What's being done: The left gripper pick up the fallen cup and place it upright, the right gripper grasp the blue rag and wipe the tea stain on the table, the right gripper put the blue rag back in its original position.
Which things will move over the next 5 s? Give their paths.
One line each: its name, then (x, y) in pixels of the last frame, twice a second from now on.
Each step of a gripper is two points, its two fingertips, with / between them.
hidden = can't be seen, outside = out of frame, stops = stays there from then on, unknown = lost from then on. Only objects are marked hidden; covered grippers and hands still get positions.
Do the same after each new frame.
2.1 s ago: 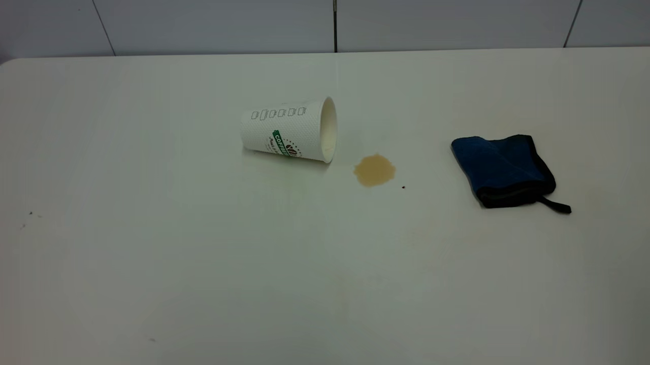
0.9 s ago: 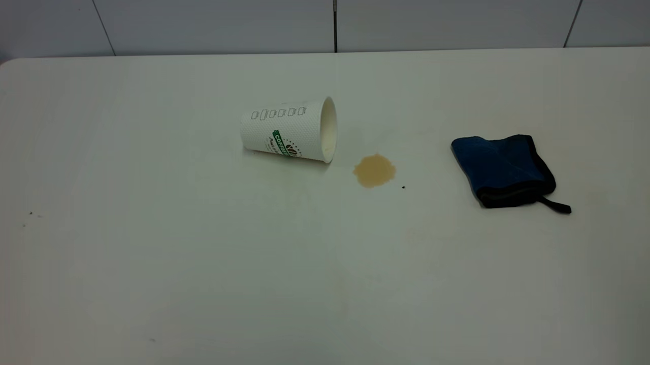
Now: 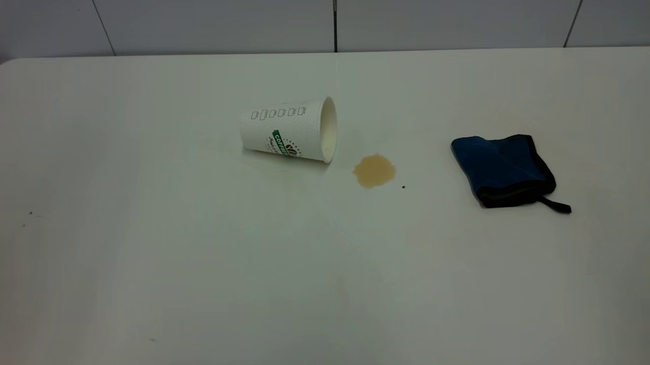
white paper coffee cup: (290, 130) (290, 130) (290, 130) (290, 130) (290, 130) (290, 130) (290, 130) (292, 126) (298, 115) (304, 103) (303, 118)
robot's left gripper: outside (189, 38)/(231, 51) (338, 70)/(377, 78) (321, 56)/(358, 79) (318, 82)/(355, 102) (304, 99)/(341, 118) (295, 96)/(331, 115) (289, 96)/(326, 113) (283, 108)/(302, 118) (292, 78)/(296, 80) (245, 22)/(247, 23)

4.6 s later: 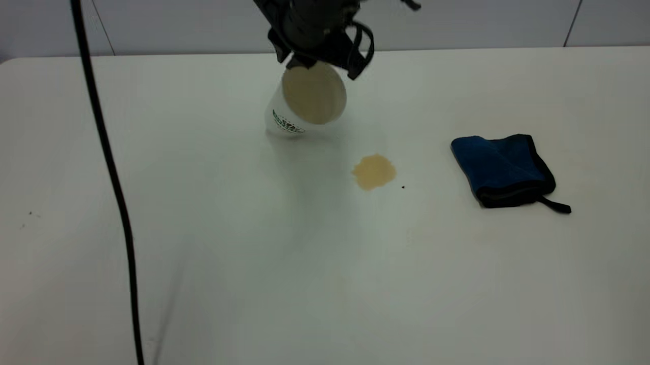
white paper coffee cup: (306, 99) (302, 125) (304, 130) (306, 127) (306, 127) (299, 104) (290, 77) (268, 79) (247, 111) (255, 123) (262, 122)
robot's left gripper: (286, 53)/(290, 57) (262, 34)/(264, 35) (317, 88)/(343, 106) (304, 94)/(336, 117) (302, 95)/(333, 118) (293, 106)/(316, 123) (290, 91)/(290, 92) (235, 65)/(236, 65) (220, 117)/(220, 117) (222, 120)/(237, 120) (225, 74)/(253, 72)

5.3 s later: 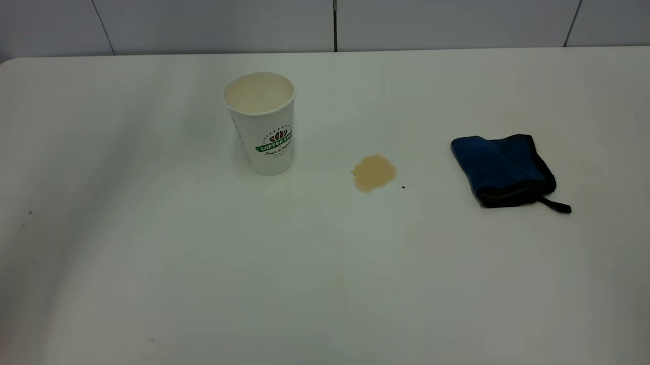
robot's right gripper: outside outside outside outside outside outside outside outside (546, 115)/(589, 109) (491, 144)/(524, 134) (492, 165)/(518, 155)

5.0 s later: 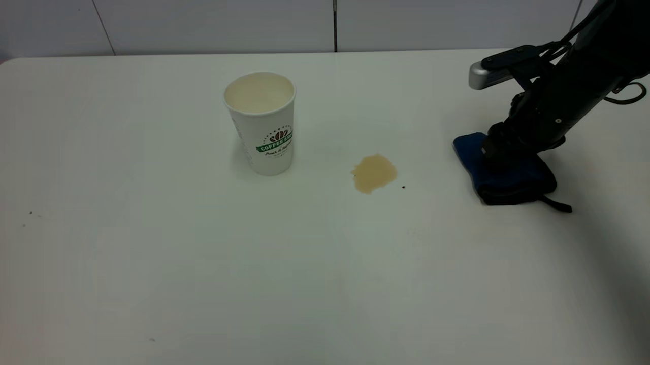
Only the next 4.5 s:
blue rag with black trim: (506, 169) (421, 153) (387, 212) (412, 191) (460, 166) (533, 166) stops
robot's right gripper: (493, 165)/(516, 155) (415, 145)/(418, 143) (354, 200)/(357, 198) (427, 149)/(430, 147) (434, 178)/(438, 176) (519, 155)/(533, 152) (534, 10)/(579, 4) outside outside outside

